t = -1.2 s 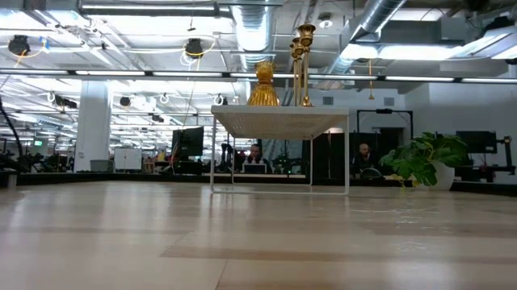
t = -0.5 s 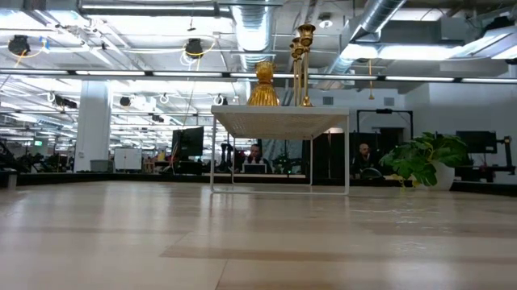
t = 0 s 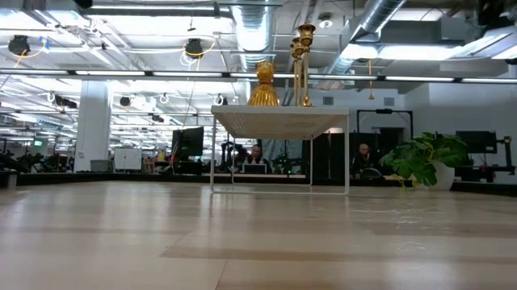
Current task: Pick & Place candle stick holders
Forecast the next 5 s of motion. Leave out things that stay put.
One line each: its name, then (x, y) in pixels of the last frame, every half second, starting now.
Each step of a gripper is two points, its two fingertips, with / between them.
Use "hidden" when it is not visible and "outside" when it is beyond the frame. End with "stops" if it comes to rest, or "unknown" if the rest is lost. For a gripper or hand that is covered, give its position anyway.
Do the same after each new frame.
robot's left gripper: outside outside (125, 18)/(125, 17) (132, 49)/(132, 49) outside outside outside outside outside outside outside
robot's right gripper: outside (425, 17)/(425, 17) (413, 67)/(413, 67) (409, 72)/(409, 72) (407, 73)/(407, 73) (401, 70)/(401, 70) (397, 77)/(397, 77) (395, 81)/(395, 81) stops

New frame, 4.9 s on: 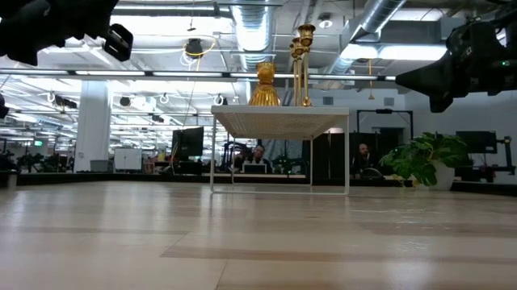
robot's left gripper: outside outside (130, 26)/(129, 25) (119, 38)/(118, 38) (120, 37)/(119, 37) (120, 37)/(119, 36) (120, 37)/(119, 36) (125, 40)/(124, 40) stops

